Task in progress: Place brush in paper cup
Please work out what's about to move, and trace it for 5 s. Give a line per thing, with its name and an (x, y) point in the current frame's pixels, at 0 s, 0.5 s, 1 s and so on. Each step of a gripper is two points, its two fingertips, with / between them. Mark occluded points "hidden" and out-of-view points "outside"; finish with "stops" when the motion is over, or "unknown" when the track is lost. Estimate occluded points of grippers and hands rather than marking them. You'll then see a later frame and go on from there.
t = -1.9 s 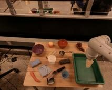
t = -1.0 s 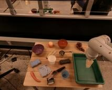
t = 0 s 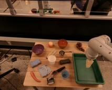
robot's right gripper: (87, 66)/(84, 53) (87, 66)/(84, 53) (87, 66)/(84, 53) (87, 66)/(84, 53) (87, 66)/(84, 53) (84, 66)/(81, 54) (76, 67)/(72, 54) (73, 68)/(68, 56) (70, 68)/(65, 55) (68, 67)/(63, 55) (66, 67)/(61, 55)

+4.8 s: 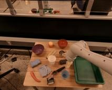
robot's right gripper: (67, 67)/(62, 55) (65, 67)/(61, 56) (65, 68)/(60, 57) (64, 68)/(59, 57) (64, 67)/(59, 57) (64, 68)/(59, 58) (64, 68)/(59, 58) (63, 68)/(59, 60) (62, 68)/(59, 62) (63, 69)/(59, 63) (64, 69)/(60, 63)

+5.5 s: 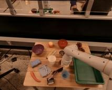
black-handled brush: (58, 71) (58, 71) (58, 71) (58, 71) (58, 71) (58, 71) (58, 70) (59, 68) (60, 67) (61, 67) (61, 67)
printed packaging tag: (51, 80) (51, 80) (51, 80) (51, 80) (50, 80) (50, 79) (50, 79) (51, 77) (52, 77) (54, 77) (55, 78)
robot's right gripper: (64, 70)/(60, 64) (64, 70)/(60, 64) (64, 71)/(60, 65) (64, 71)/(61, 66) (64, 72)/(60, 66) (62, 70)/(61, 67) (62, 68)/(61, 66) (63, 66)/(61, 64) (64, 66)/(63, 63) (65, 65)/(64, 63) (65, 66)/(63, 63)

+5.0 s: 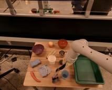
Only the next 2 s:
black-handled brush: (61, 67) (62, 67) (62, 65) (61, 64) (61, 63)
printed packaging tag: (55, 78) (60, 78) (60, 75) (60, 73) (60, 72)
robot's right gripper: (65, 66)/(63, 63) (64, 67)/(62, 64) (63, 65)/(61, 62) (63, 64)/(61, 60) (63, 63)/(61, 60)

